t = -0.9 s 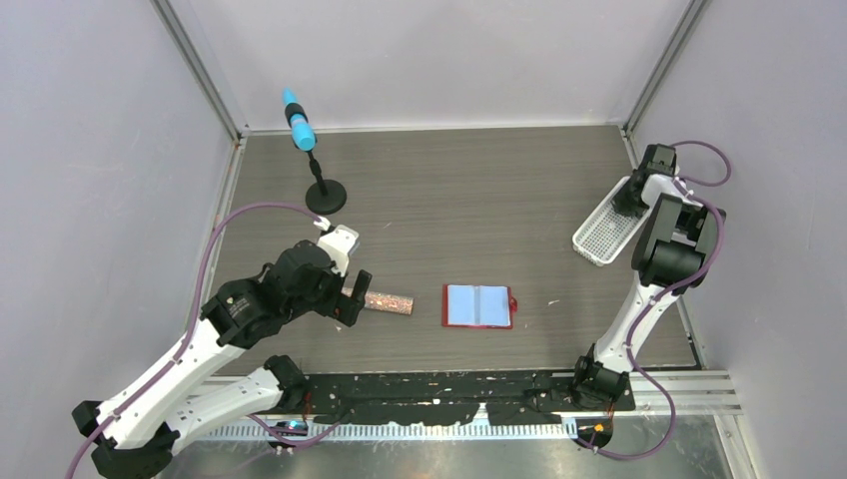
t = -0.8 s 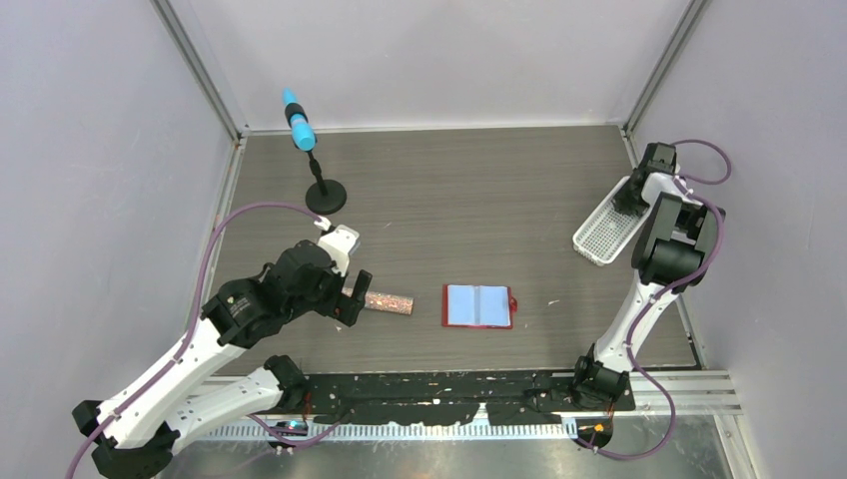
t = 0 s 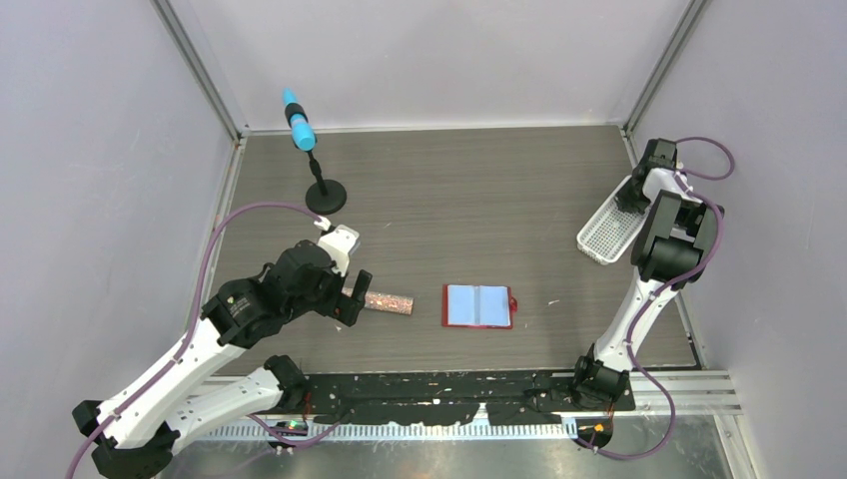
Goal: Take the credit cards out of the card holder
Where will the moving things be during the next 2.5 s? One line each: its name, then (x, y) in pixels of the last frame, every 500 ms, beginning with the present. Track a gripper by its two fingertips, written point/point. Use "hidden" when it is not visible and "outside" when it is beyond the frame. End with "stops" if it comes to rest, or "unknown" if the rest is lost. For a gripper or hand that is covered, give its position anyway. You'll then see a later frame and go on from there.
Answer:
robot's left gripper: (325, 280)/(364, 301) (325, 280)/(364, 301) (322, 278)/(361, 298) (321, 274)/(360, 293) (348, 283)/(381, 302) unknown
robot's right gripper: (622, 209)/(623, 210) (623, 203)/(625, 204) (580, 199)/(584, 201) (534, 223)/(569, 228) (528, 278)/(559, 275) unknown

